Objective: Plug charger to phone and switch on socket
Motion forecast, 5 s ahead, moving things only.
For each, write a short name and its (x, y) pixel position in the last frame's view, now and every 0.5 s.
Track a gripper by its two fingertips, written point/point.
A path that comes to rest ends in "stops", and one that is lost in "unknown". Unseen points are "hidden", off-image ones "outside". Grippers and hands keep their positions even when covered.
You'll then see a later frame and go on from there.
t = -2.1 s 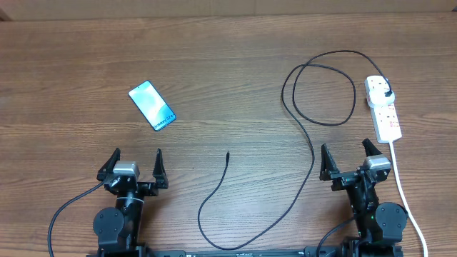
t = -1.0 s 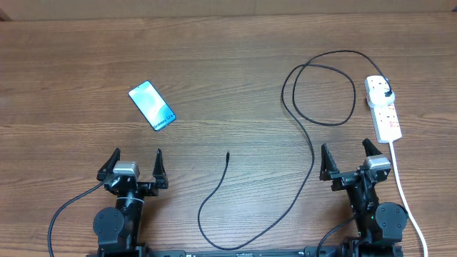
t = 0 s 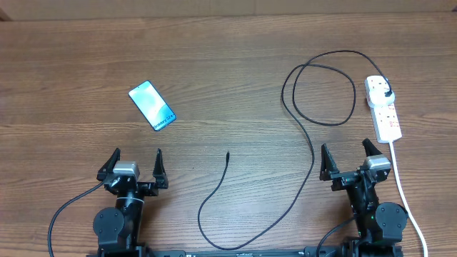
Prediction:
robot's left gripper: (119, 150)/(158, 151) (119, 150)/(158, 151) (119, 150)/(158, 151) (119, 150)/(158, 151) (119, 151)/(158, 151) (104, 147)/(145, 144) (94, 113)/(137, 106) (107, 99)/(145, 90) (115, 108)/(148, 90) (122, 110)/(152, 92) (124, 110)/(154, 93)

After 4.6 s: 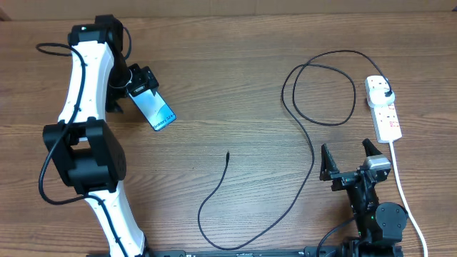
robot's left gripper: (123, 111)/(153, 95) (124, 110)/(154, 92) (134, 107)/(162, 89) (143, 118)/(170, 101) (142, 117)/(169, 100) (140, 117)/(167, 101) (140, 115)/(167, 98) (139, 113)/(166, 97) (140, 117)/(166, 101) stops

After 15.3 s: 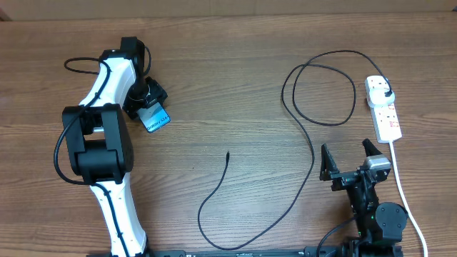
blue-screen smartphone: (149, 106) (149, 106) (149, 106) (149, 108) (149, 97) (166, 89) (184, 87) (194, 87) stops
robot's left gripper: (139, 118)/(159, 105) (140, 118)/(158, 105) (140, 118)/(159, 105) (141, 119)/(160, 106) (140, 105)/(159, 91) (162, 97)/(178, 80) (187, 95)/(197, 72) (196, 98)/(202, 72) stops

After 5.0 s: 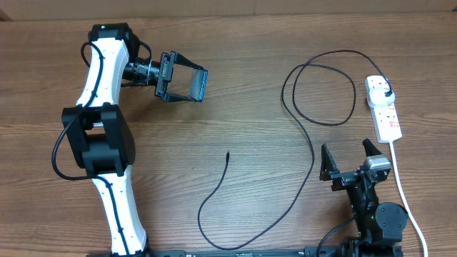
blue-screen smartphone: (196, 85) (192, 91) (185, 99) (194, 99) (195, 99) (196, 99) (197, 100) (210, 106) (231, 115) (245, 114) (248, 114)
robot's left gripper: (197, 96)/(202, 69) (191, 104)/(200, 79) (185, 112)/(198, 91) (194, 113)/(209, 93) (195, 112)/(210, 92) (195, 111)/(210, 91) (195, 111)/(209, 90) (211, 118)/(224, 98) (232, 125)/(243, 105) (244, 123)/(255, 102) (248, 123)/(259, 102)
robot's right gripper: (325, 146)/(364, 140) (325, 146)/(364, 140) (325, 146)/(364, 140) (328, 144)/(367, 137) (334, 143)/(375, 138) (315, 104)/(345, 105) (288, 88)/(300, 109) (251, 104)/(268, 118) (244, 108)/(265, 120) (246, 108)/(268, 124) (251, 114)/(263, 122)

